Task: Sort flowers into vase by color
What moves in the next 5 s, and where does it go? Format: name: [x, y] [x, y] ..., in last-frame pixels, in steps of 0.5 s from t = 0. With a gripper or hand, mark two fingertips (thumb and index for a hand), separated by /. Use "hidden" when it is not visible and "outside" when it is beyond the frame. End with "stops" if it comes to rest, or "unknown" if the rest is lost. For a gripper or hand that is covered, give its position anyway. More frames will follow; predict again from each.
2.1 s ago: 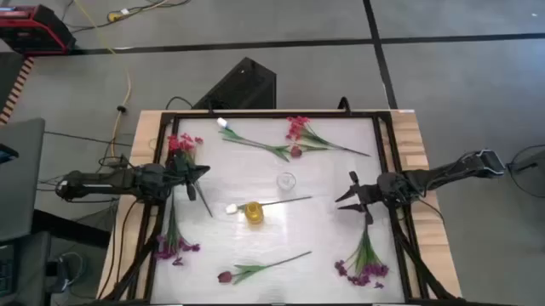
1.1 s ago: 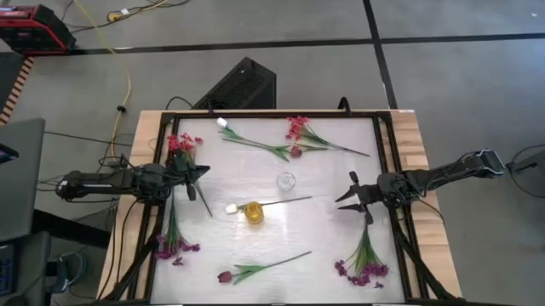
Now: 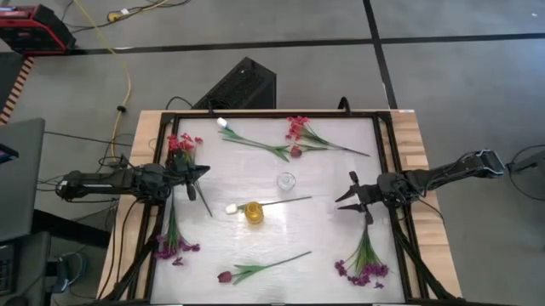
purple flower bunch: [364, 258] [364, 258] [364, 258] [364, 258] [364, 258] [364, 258] [364, 258] [363, 258] [339, 247] [305, 201] [295, 170]
robot's left gripper: [210, 169]/[210, 169] [211, 171]/[211, 171] [212, 170]/[212, 170] [219, 162]/[219, 162] [225, 161]/[226, 166] [222, 156]/[226, 164] stops
robot's right gripper: [338, 208]/[336, 201] [338, 208]/[336, 201] [337, 195]/[336, 187] [328, 186]/[328, 178] [338, 194]/[334, 188] [360, 212]/[352, 208] [372, 231]/[363, 228] [370, 235]/[362, 232] [351, 226]/[350, 225] [305, 196]/[305, 195] [276, 186]/[275, 185]

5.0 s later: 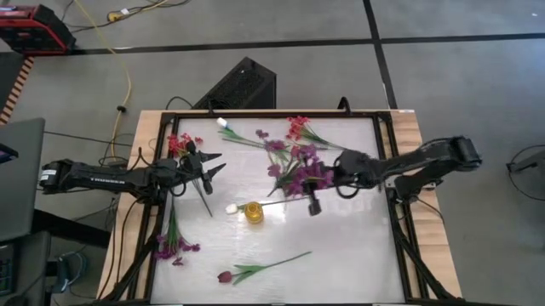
purple flower bunch: [295, 170] [275, 177] [265, 183] [260, 190] stops
robot's left gripper: [222, 155]/[226, 164] [222, 156]/[225, 165] [222, 157]/[225, 165] [222, 157]/[225, 165] [221, 157]/[225, 165] [218, 159]/[222, 166] [187, 167]/[192, 171] [177, 197]/[182, 201] [171, 204]/[176, 209] [169, 207]/[173, 213] [171, 213]/[175, 218]
robot's right gripper: [276, 186]/[275, 185] [260, 193]/[260, 193] [256, 198]/[256, 196] [260, 203]/[259, 193] [288, 204]/[286, 190] [301, 218]/[297, 204] [300, 223]/[296, 209] [305, 229]/[297, 216] [309, 227]/[302, 214] stops

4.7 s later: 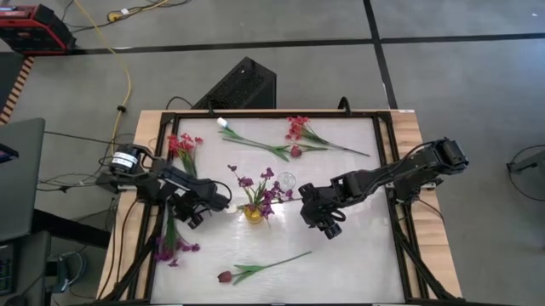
purple flower bunch: [172, 235] [176, 227] [181, 218] [187, 198] [196, 181] [212, 158] [219, 135] [221, 130] [223, 129] stops
red flower bunch: [189, 162] [195, 160] [201, 158] [208, 155] [205, 156] stops
robot's left gripper: [166, 211]/[171, 216] [174, 214]/[175, 215] [190, 197]/[190, 197] [197, 171]/[197, 171] [203, 165]/[203, 165] [219, 145]/[219, 145] [216, 112]/[216, 112] [215, 112]/[215, 112] [221, 112]/[221, 112] [227, 117]/[227, 117] [226, 111]/[226, 111]
robot's right gripper: [310, 227]/[302, 214] [309, 227]/[302, 214] [310, 227]/[303, 214] [308, 224]/[301, 212] [308, 221]/[300, 209] [311, 175]/[306, 163] [309, 115]/[302, 107] [271, 96]/[268, 92] [248, 91]/[246, 94] [233, 96]/[230, 100] [232, 102]/[231, 102]

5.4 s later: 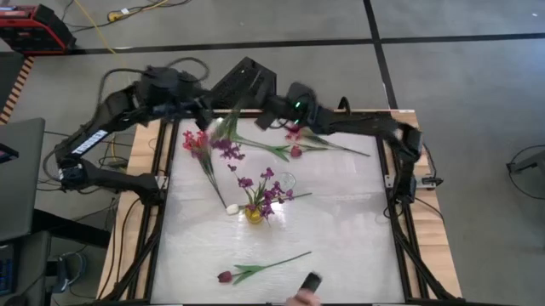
purple flower bunch: [228, 130] [260, 78] [271, 90] [261, 120] [247, 122] [251, 125] [254, 111] [206, 101] [197, 170] [216, 228] [241, 243]
human hand: [289, 300]/[301, 292] [326, 291]/[335, 281] outside outside outside outside outside outside outside outside outside
robot's left gripper: [208, 92]/[213, 97] [204, 103]/[207, 109] [244, 124]/[246, 137] [256, 136]/[256, 153] [258, 145]/[257, 162] [255, 141]/[255, 145] [245, 132]/[245, 132] [214, 133]/[214, 133] [216, 184]/[216, 184] [237, 222]/[237, 222] [252, 222]/[252, 222]
robot's right gripper: [244, 88]/[244, 87] [282, 79]/[282, 77] [269, 128]/[268, 127] [256, 148]/[255, 146] [243, 145]/[242, 143] [244, 147]/[243, 145] [254, 139]/[250, 128] [302, 154]/[295, 136] [314, 165]/[308, 145] [305, 184]/[297, 165] [307, 202]/[296, 183]

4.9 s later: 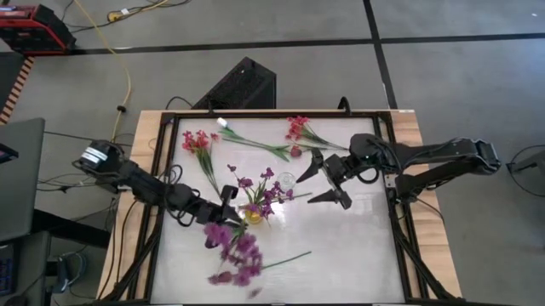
purple flower bunch: [237, 248] [256, 224] [262, 217] [269, 216] [282, 222] [289, 220] [289, 220] [288, 220] [286, 222] [280, 224] [276, 225]
robot's left gripper: [247, 227]/[247, 227] [252, 213]/[252, 213] [254, 210]/[254, 210] [256, 208]/[256, 208] [257, 205]/[256, 209] [257, 204]/[256, 208] [254, 205]/[254, 209] [239, 209]/[239, 212] [236, 203]/[235, 206] stops
robot's right gripper: [307, 201]/[296, 182] [307, 204]/[296, 185] [307, 204]/[296, 184] [307, 204]/[296, 184] [307, 204]/[296, 184] [313, 202]/[304, 184] [314, 201]/[312, 184] [299, 222]/[294, 205] [288, 232]/[283, 222] [273, 213]/[272, 211] [272, 200]/[271, 199]

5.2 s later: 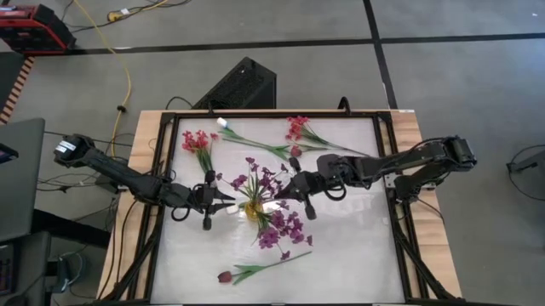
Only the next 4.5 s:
purple flower bunch: [275, 226] [277, 226] [278, 225] [275, 218] [272, 211] [273, 210] [270, 214] [255, 201] [252, 203] [252, 210]
robot's right gripper: [275, 198]/[275, 198] [300, 208]/[299, 208] [281, 235]/[280, 235] [260, 206]/[260, 205] [276, 198]/[276, 197] [305, 214]/[304, 213] [276, 238]/[275, 238] [247, 213]/[246, 212] [264, 212]/[264, 211] [301, 210]/[301, 210]

